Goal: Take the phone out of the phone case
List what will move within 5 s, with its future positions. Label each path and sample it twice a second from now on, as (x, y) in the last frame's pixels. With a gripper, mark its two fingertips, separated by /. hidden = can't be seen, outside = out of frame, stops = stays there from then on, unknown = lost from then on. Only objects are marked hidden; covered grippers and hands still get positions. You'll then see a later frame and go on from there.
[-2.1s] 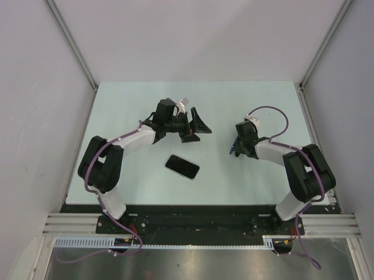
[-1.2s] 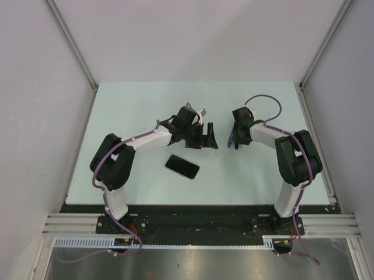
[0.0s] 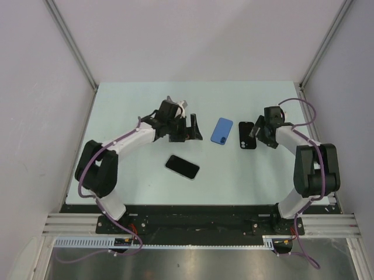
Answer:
teal phone with black screen: (182, 167) (182, 167) (182, 167) (182, 167) (182, 167) (182, 166) (181, 164) (178, 165) (180, 164) (180, 144) (179, 130)
clear phone case: (182, 167) (182, 167) (182, 167) (182, 167) (182, 167) (182, 166) (181, 164) (178, 165) (180, 164) (180, 144) (179, 130)
robot's left gripper: (185, 141)/(202, 139) (174, 142)/(191, 139) (157, 146)/(174, 141) (153, 145)/(170, 141) (150, 149)/(167, 143) (154, 152)/(170, 145) (159, 168)/(171, 157) (166, 166)/(175, 155) (173, 156)/(174, 156) (174, 135)/(175, 134) (173, 122)/(173, 121)
robot's right gripper: (253, 136)/(267, 143) (224, 135)/(241, 137) (189, 167)/(204, 159) (180, 173)/(195, 162) (179, 174)/(192, 162) (179, 174)/(192, 164) (177, 170)/(191, 164) (172, 170)/(185, 168) (173, 168)/(185, 167) (179, 147)/(189, 149) (185, 143)/(186, 144)

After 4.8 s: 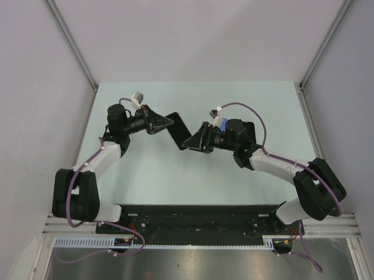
teal phone with black screen: (179, 131) (178, 128) (181, 131) (193, 139) (199, 140) (190, 131) (185, 128) (183, 129) (183, 127) (181, 124) (178, 123)
clear phone case: (179, 131) (178, 128) (181, 131) (193, 139) (199, 140) (190, 131) (185, 128) (183, 129) (183, 127) (181, 124) (178, 123)
robot's left gripper: (173, 122)/(173, 121) (172, 119)/(172, 119) (172, 121)/(172, 119) (166, 129)/(172, 116) (172, 142)/(180, 130) (178, 137)/(180, 125) (184, 130)/(183, 123) (184, 128)/(184, 127) (184, 126)/(184, 125) (181, 123)/(181, 122) (179, 122)/(179, 121)
robot's right gripper: (183, 144)/(187, 146) (185, 139)/(185, 140) (183, 135)/(183, 135) (200, 138)/(201, 138) (201, 150)/(202, 150) (195, 133)/(195, 134) (189, 136)/(189, 137) (189, 134)/(189, 135) (195, 131)/(195, 133) (197, 134)/(197, 135) (195, 132)/(194, 134)

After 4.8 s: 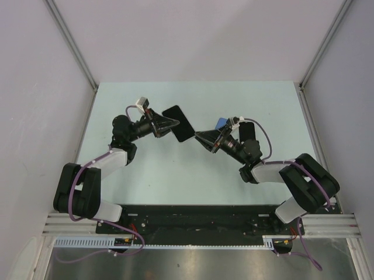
teal phone with black screen: (178, 124) (178, 123) (173, 114) (163, 95) (156, 83) (153, 77) (151, 74) (150, 73) (153, 78) (160, 93) (163, 109)
clear phone case: (178, 124) (178, 123) (173, 114) (163, 95) (156, 83) (153, 77) (151, 74) (150, 73) (153, 78) (161, 93) (164, 109)
robot's left gripper: (179, 122)/(179, 121) (179, 121)/(178, 120) (177, 118)/(176, 117) (164, 89)/(163, 88) (157, 78)/(156, 78) (154, 74)/(153, 74) (152, 70)/(151, 70) (151, 69)/(150, 68) (158, 73)/(157, 73) (166, 88)/(165, 87) (171, 103)/(170, 101)
robot's right gripper: (195, 133)/(194, 134) (192, 130)/(191, 132) (189, 128)/(189, 128) (179, 98)/(179, 98) (175, 89)/(175, 89) (173, 86)/(173, 86) (170, 85)/(170, 85) (168, 83)/(166, 84) (161, 93)/(162, 94) (159, 113)/(159, 113) (164, 124)/(165, 124)

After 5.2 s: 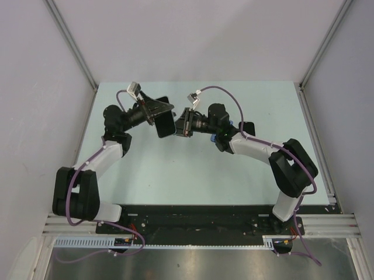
teal phone with black screen: (164, 117) (169, 125) (188, 145) hidden hidden (188, 157) (181, 152) (182, 154) hidden hidden hidden
clear phone case: (165, 117) (169, 125) (188, 145) hidden hidden (188, 157) (181, 152) (182, 154) hidden hidden hidden
robot's left gripper: (176, 113)/(174, 105) (164, 125)/(170, 115) (157, 123)/(163, 115) (155, 124)/(162, 116) (157, 153)/(169, 145) (168, 160)/(179, 153) (170, 161)/(182, 155) (171, 161)/(182, 155) (176, 164)/(185, 158) (175, 168)/(186, 161) (174, 174)/(184, 168)
robot's right gripper: (165, 131)/(165, 131) (173, 134)/(174, 134) (194, 153)/(195, 153) (199, 169)/(200, 169) (197, 169)/(198, 169) (193, 168)/(197, 167) (184, 163)/(190, 162) (183, 161)/(183, 161) (197, 171)/(197, 171) (198, 174)/(198, 174) (197, 175)/(198, 175)

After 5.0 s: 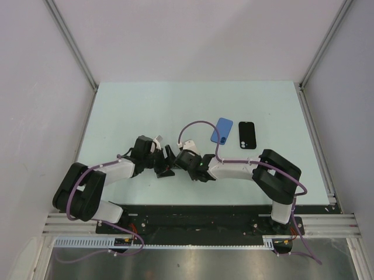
teal phone with black screen: hidden (188, 164) (186, 163) (182, 162) (175, 161) (169, 164) (177, 161) (172, 143) (161, 126) (156, 126) (154, 127)
clear phone case: hidden (189, 164) (186, 163) (184, 162) (180, 161) (183, 161) (194, 155) (195, 149) (184, 136) (185, 135) (186, 134)
robot's left gripper: (175, 173)/(184, 167) (179, 168)/(185, 163) (175, 170)/(185, 162) (170, 168)/(182, 160) (165, 164)/(178, 157) (163, 164)/(175, 159) (174, 163)/(174, 163) (167, 139)/(167, 139) (157, 126)/(157, 126) (149, 122)/(150, 121) (140, 130)/(151, 119)
robot's right gripper: (197, 175)/(197, 175) (193, 174)/(193, 174) (192, 172)/(192, 172) (188, 172)/(194, 169) (179, 171)/(179, 171) (176, 173)/(176, 173) (191, 163)/(191, 163) (193, 155)/(193, 155) (179, 136)/(186, 139) (196, 132)/(208, 135) (211, 119)/(229, 123)

